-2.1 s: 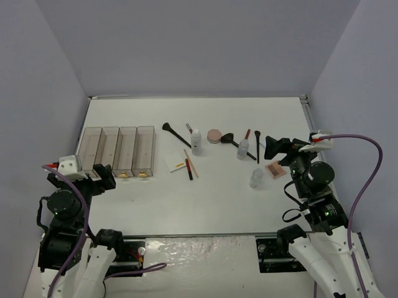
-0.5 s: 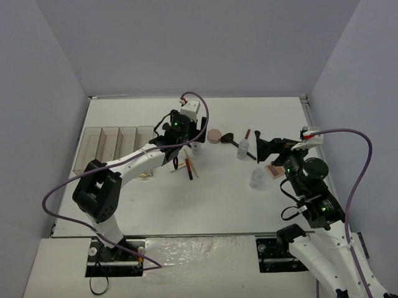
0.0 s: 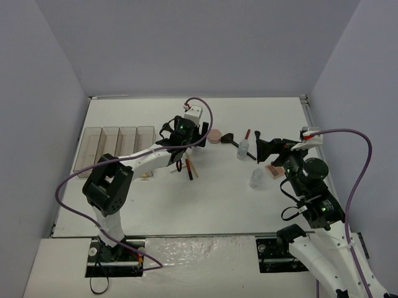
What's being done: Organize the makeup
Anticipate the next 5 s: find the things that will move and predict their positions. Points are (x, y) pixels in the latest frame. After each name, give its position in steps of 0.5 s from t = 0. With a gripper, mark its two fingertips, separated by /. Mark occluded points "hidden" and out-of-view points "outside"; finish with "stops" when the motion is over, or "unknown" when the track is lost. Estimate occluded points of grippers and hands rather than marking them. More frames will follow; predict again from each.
white bottle: (196, 142) (195, 141) hidden hidden hidden hidden (87, 133) stops
robot's left gripper: (190, 131)/(206, 135) (193, 133)/(199, 135) (130, 100)/(138, 99) (75, 115)/(82, 112) (79, 121)/(86, 118) (79, 127)/(92, 120) (67, 110)/(89, 100) (136, 133)/(159, 134) (161, 156)/(182, 162) (165, 156)/(186, 162) (166, 155)/(186, 161)
robot's right gripper: (257, 139)/(280, 139) (256, 140)/(279, 139) (252, 142)/(275, 141) (248, 147)/(270, 143) (246, 148)/(269, 144) (246, 148)/(268, 145) (251, 147)/(275, 150) (248, 164)/(266, 169) (251, 172)/(269, 179) (248, 175)/(264, 180) (244, 175)/(258, 179)

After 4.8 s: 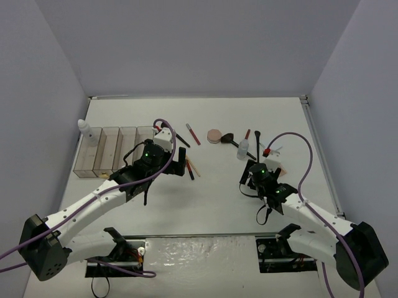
clear plastic bottle: hidden hidden hidden hidden (215, 162) (206, 166) (199, 170) (198, 171) (198, 172) (175, 161) hidden
robot's left gripper: (165, 156)/(186, 161) (166, 155)/(186, 161) (166, 155)/(187, 160) (167, 154)/(187, 160) (175, 156)/(193, 164) (188, 150)/(202, 161) (197, 155)/(204, 164) (202, 158)/(208, 168) (205, 162)/(208, 167) (192, 152)/(196, 156) (129, 140)/(134, 140)
robot's right gripper: (245, 175)/(260, 180) (239, 175)/(253, 178) (232, 174)/(242, 175) (233, 173)/(241, 173) (220, 172)/(227, 169) (198, 171)/(201, 165) (196, 179)/(198, 172) (195, 180)/(197, 173) (195, 182)/(197, 175) (193, 183)/(202, 165) (203, 171)/(218, 157)

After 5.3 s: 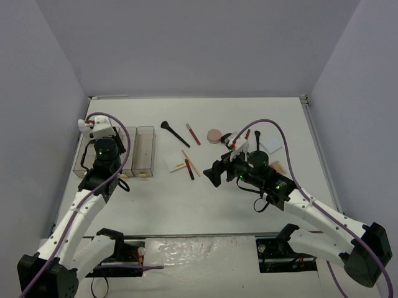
robot's left gripper: (109, 137)/(114, 136) (75, 135)/(80, 133) (73, 129)/(77, 127) (78, 132)/(82, 129) (81, 137)/(85, 134) (72, 140)/(89, 128) (65, 125)/(86, 112) (108, 154)/(129, 150) (111, 157)/(132, 154) stops
robot's right gripper: (204, 172)/(219, 158) (206, 171)/(222, 158) (206, 170)/(223, 158) (206, 170)/(224, 158) (207, 170)/(224, 158) (208, 169)/(225, 158) (221, 160)/(242, 155) (236, 157)/(255, 159) (233, 154)/(249, 154) (234, 147)/(247, 148) (235, 145)/(241, 145)

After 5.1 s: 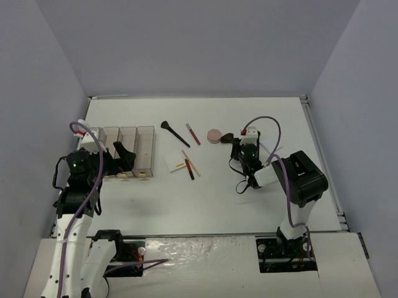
clear bottle with blue label: hidden (205, 149) (204, 162) (203, 170) (204, 169) (203, 171) (201, 173) (190, 170) (160, 167) hidden hidden
robot's left gripper: (114, 157)/(135, 154) (136, 149)/(153, 152) (178, 148)/(191, 162) (197, 159)/(204, 169) (203, 159)/(208, 166) (208, 161)/(210, 165) (205, 166)/(207, 169) (193, 160)/(196, 163) (162, 147)/(166, 149) (101, 141)/(105, 139) (71, 144)/(75, 141)
robot's right gripper: (234, 145)/(240, 145) (205, 148)/(209, 144) (191, 178)/(190, 171) (194, 183)/(191, 176) (194, 183)/(191, 176) (194, 182)/(192, 175) (193, 186)/(190, 170) (192, 184)/(193, 165) (194, 174)/(204, 157) (199, 169)/(213, 156) (199, 167)/(214, 155)

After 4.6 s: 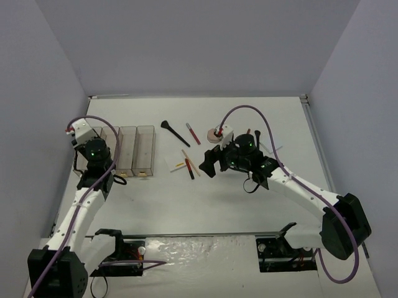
robot's left gripper: (87, 142)/(91, 140) (71, 143)/(75, 140) (75, 146)/(79, 143) (72, 153)/(85, 141) (84, 132)/(103, 118) (164, 146)/(185, 144) (186, 170)/(195, 169) (191, 172)/(192, 172) (183, 162)/(184, 162) (113, 138)/(115, 138) (106, 152)/(107, 152)
robot's right gripper: (199, 167)/(213, 155) (199, 167)/(213, 155) (198, 170)/(212, 158) (198, 170)/(212, 158) (203, 167)/(218, 155) (219, 156)/(239, 149) (229, 155)/(249, 151) (229, 157)/(249, 153) (228, 158)/(248, 153) stops

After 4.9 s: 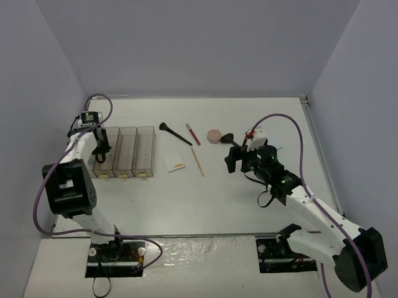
robot's left gripper: (105, 152)/(107, 152) (101, 148)/(119, 143) (168, 144)/(187, 143) (199, 162)/(209, 161) (198, 166)/(203, 165) (193, 171)/(193, 171) (151, 147)/(151, 147) (109, 149)/(109, 149) (101, 153)/(114, 153) (107, 138)/(128, 136) (111, 150)/(133, 147)
robot's right gripper: (225, 159)/(245, 153) (229, 158)/(248, 156) (226, 163)/(244, 160) (232, 159)/(251, 157) (231, 160)/(250, 158) (230, 161)/(249, 158) (229, 161)/(248, 158) (228, 161)/(246, 158) (226, 162)/(244, 159) (207, 146)/(215, 143) (193, 140)/(200, 136)

